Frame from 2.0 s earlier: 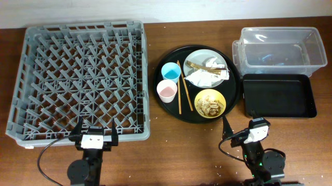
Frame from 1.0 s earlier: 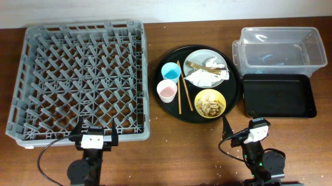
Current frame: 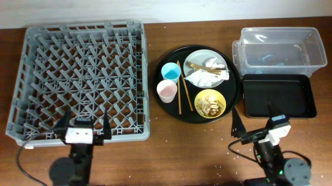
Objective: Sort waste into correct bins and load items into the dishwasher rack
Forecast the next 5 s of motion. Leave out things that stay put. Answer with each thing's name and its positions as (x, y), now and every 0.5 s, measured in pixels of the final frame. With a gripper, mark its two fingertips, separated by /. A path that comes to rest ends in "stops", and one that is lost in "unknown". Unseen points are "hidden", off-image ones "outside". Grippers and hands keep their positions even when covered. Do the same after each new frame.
gold foil wrapper: (205, 68) (205, 68) (205, 69) (203, 72) (206, 74) (268, 47) hidden hidden (261, 47) stops
crumpled white napkin: (208, 74) (208, 74) (207, 75) (206, 76) (211, 77) (269, 54) (264, 58) (265, 57) stops
yellow bowl: (210, 103) (210, 103) (210, 103) (210, 103) (210, 103) (210, 103) (210, 103) (212, 104) (213, 105) (233, 91) (260, 84)
food scraps: (210, 106) (210, 106) (210, 106) (210, 106) (210, 106) (210, 106) (210, 106) (211, 107) (213, 108) (237, 94) (268, 93)
robot's left gripper: (71, 108)/(104, 109) (68, 72)/(101, 76) (82, 74)/(110, 77) stops
robot's right gripper: (234, 107)/(265, 98) (222, 61)/(250, 52) (205, 57)/(226, 63) (201, 62)/(215, 74) (212, 66)/(212, 66) (282, 35)/(287, 42) (245, 49)/(263, 56) (188, 101)/(199, 101) (196, 103)/(196, 103) (229, 80)/(230, 80) (259, 77)/(259, 77)

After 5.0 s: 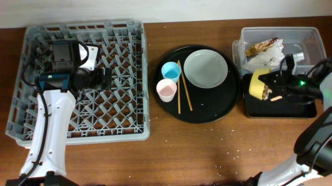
yellow bowl: (260, 84) (267, 76) (288, 81) (253, 90) (218, 99) (208, 100) stops
food scraps: (268, 93) (265, 101) (271, 99) stops
pink cup: (167, 90) (167, 90) (167, 90) (167, 91) (167, 92) (168, 92) (166, 94) (168, 62) (146, 71) (142, 73) (125, 63)
robot's left gripper: (83, 74)/(110, 77) (83, 74)/(110, 77) (83, 74)/(110, 77) (83, 74)/(110, 77) (83, 74)/(110, 77) (83, 74)/(110, 77) (91, 73)/(117, 76) (141, 72)/(144, 75) (144, 74)/(142, 73) (144, 74)/(143, 73) (112, 60)/(128, 61)
robot's right gripper: (259, 77)/(259, 77) (273, 71)/(273, 71) (295, 75)/(295, 75) (237, 73)/(237, 73) (196, 101)/(197, 101) (174, 80)/(188, 80) (175, 94)/(175, 94) (178, 63)/(178, 63) (151, 72)/(151, 72) (145, 72)/(151, 71) (197, 79)/(212, 86)

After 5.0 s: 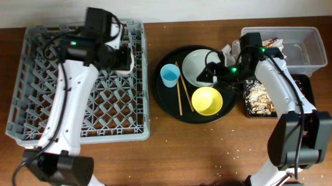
pink cup: (125, 63) (126, 98) (130, 105) (130, 101) (130, 102) (133, 106) stops
blue cup: (170, 75) (170, 75) (170, 75) (170, 75) (170, 75) (170, 75) (170, 75) (170, 75) (172, 74) (177, 70) (170, 57)
robot's left gripper: (112, 60)/(128, 61) (118, 93)/(134, 94) (126, 102)/(140, 102) (121, 94)/(136, 95) (120, 94)/(139, 95) (130, 66)/(150, 65) (157, 64)/(169, 64) (161, 71)/(167, 70) (132, 55)/(145, 52) (124, 54)/(138, 51) (140, 48)/(149, 40)
robot's right gripper: (197, 79)/(212, 86) (205, 81)/(225, 86) (205, 81)/(226, 85) (205, 81)/(226, 85) (205, 81)/(226, 85) (203, 76)/(222, 79) (204, 79)/(224, 83) (204, 79)/(224, 82) (176, 68)/(192, 70) (178, 76)/(178, 76) (190, 58)/(190, 58)

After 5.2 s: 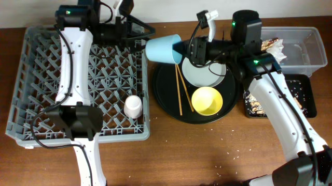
blue cup: (163, 50) (160, 37) (160, 37) (157, 43) (156, 43) (153, 42) (137, 55) (129, 68) (130, 76) (131, 82) (131, 82)
robot's left gripper: (155, 42)/(155, 33) (166, 45)/(165, 34) (166, 45)/(165, 35) (164, 43)/(163, 34) (163, 43)/(162, 34) (163, 43)/(162, 35) (115, 45)/(133, 45) (124, 67)/(140, 69) (121, 74)/(141, 76) (132, 52)/(156, 54) (182, 84)/(197, 87)
robot's right gripper: (174, 46)/(174, 46) (170, 33)/(170, 33) (170, 39)/(170, 39) (164, 45)/(164, 45) (164, 44)/(164, 44) (163, 41)/(167, 39) (195, 58)/(210, 65) (218, 75)/(241, 81) (218, 76)/(242, 82) (243, 65)/(272, 73) (247, 71)/(277, 79)

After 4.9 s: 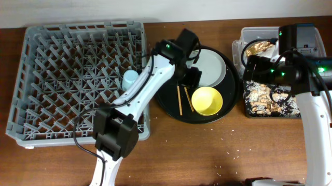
yellow bowl: (207, 101) (203, 96) (194, 84) (166, 64) (125, 37) (118, 36) (123, 43) (128, 49) stops
pale grey plate: (204, 68) (204, 68) (204, 68) (204, 68) (204, 68) (204, 68) (204, 68) (204, 68) (206, 68) (209, 69) (158, 53)
robot's left gripper: (181, 81)/(198, 85) (189, 92)/(202, 96) (193, 98)/(193, 98) (118, 19)/(118, 19) (111, 31)/(111, 31) (114, 36)/(114, 36) (125, 38)/(131, 41) (164, 38)/(184, 43) (181, 61)/(197, 62) (188, 69)/(189, 69) (164, 35)/(164, 35)
robot's right gripper: (246, 71)/(277, 78) (245, 77)/(275, 84) stops

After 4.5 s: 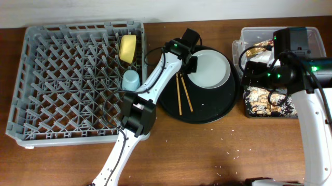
pale grey plate: (209, 69) (158, 53) (108, 36) (103, 32) (100, 36) (102, 42) (104, 48) (105, 52) stops
wooden chopstick: (178, 89) (178, 88) (178, 87) (177, 87) (177, 87) (177, 87) (177, 87) (177, 87) (177, 87) (172, 83) (155, 84)
wooden chopstick: (185, 86) (184, 86) (184, 86) (184, 86) (184, 86) (184, 86) (184, 86) (184, 86) (184, 86) (202, 96) (206, 99)
robot's left gripper: (188, 69)/(189, 69) (164, 35)/(164, 35) (61, 19)/(61, 19) (76, 17)/(76, 17) (88, 22)/(88, 22) (97, 25)/(102, 27) (87, 38)/(101, 41) (155, 54)/(168, 57) (176, 86)/(182, 87) (175, 87)/(175, 87) (130, 61)/(130, 61)

